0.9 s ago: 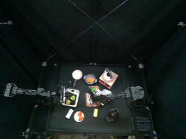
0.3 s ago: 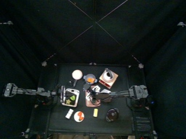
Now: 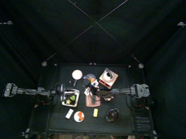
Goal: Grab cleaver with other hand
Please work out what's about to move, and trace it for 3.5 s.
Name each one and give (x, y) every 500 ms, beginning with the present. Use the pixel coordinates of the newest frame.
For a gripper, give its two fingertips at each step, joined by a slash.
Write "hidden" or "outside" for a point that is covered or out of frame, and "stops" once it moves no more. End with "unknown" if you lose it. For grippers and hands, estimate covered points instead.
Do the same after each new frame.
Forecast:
toy cleaver with wooden handle: (89, 89) (87, 83) (86, 80) (85, 79) (84, 79) (84, 79) (83, 80) (80, 82)
robot's left gripper: (74, 90)/(74, 95) (76, 83)/(77, 89) (79, 77)/(82, 83) (79, 76)/(82, 80) (81, 76)/(84, 80) (81, 77)/(84, 80) (82, 78)/(82, 79) (78, 81)/(78, 82)
robot's right gripper: (86, 86)/(88, 84) (82, 78)/(84, 76) (81, 73)/(83, 71) (82, 72)/(84, 71) (81, 73)/(83, 71) (81, 72)/(83, 71) (82, 73)/(84, 72) (87, 76)/(89, 75)

